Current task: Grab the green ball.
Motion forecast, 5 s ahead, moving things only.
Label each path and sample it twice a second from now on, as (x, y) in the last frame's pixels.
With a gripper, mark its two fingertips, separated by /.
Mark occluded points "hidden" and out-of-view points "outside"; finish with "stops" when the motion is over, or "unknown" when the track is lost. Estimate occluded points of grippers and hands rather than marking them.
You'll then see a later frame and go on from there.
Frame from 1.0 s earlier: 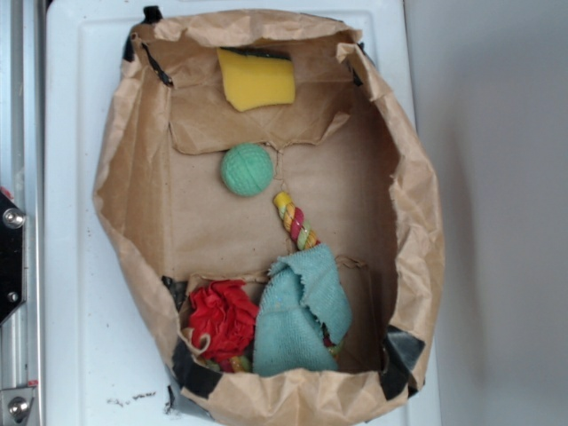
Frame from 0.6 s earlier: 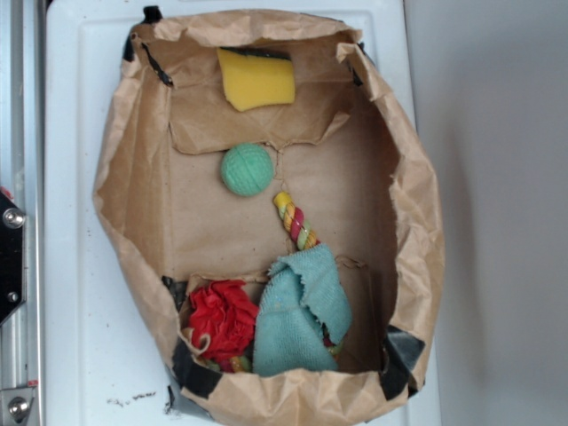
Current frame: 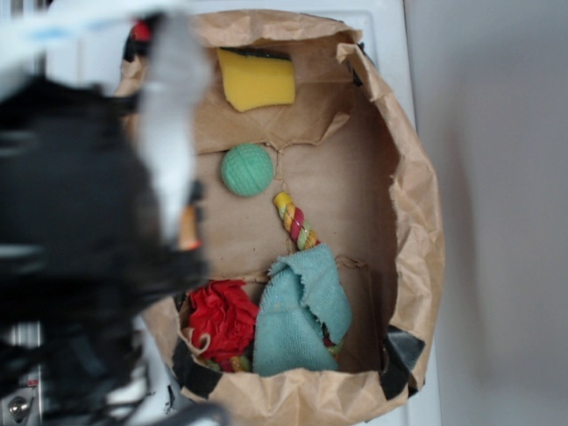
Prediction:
green ball: (247, 170) hidden (247, 170) (247, 170) (247, 170) hidden (243, 177) (233, 187) (222, 191) stops
robot's right gripper: (162, 182)/(172, 318) (266, 120)/(286, 220) (281, 124)/(306, 212) (281, 124)/(306, 212) (261, 102)/(283, 181) (276, 91)/(300, 166) (266, 106)/(286, 180) (233, 131)/(247, 203) (229, 147)/(246, 218) (232, 166)/(245, 209) (233, 154)/(252, 219)

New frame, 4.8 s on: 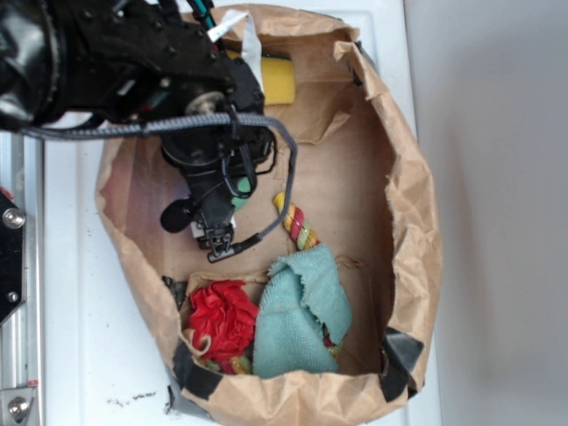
green ball: (224, 187) (221, 189) (219, 189) (220, 189) (220, 189) (217, 190) (211, 194) (206, 197) (204, 194) (209, 185) (216, 173)
robot's right gripper: (235, 162)/(250, 212) (231, 152)/(252, 223) (242, 154)/(263, 226) (254, 157)/(277, 228) (265, 149)/(290, 220) (269, 146)/(292, 216) (243, 146)/(261, 216) (241, 151)/(259, 218) (244, 160)/(257, 207) (249, 146)/(263, 191) (271, 134)/(287, 187)

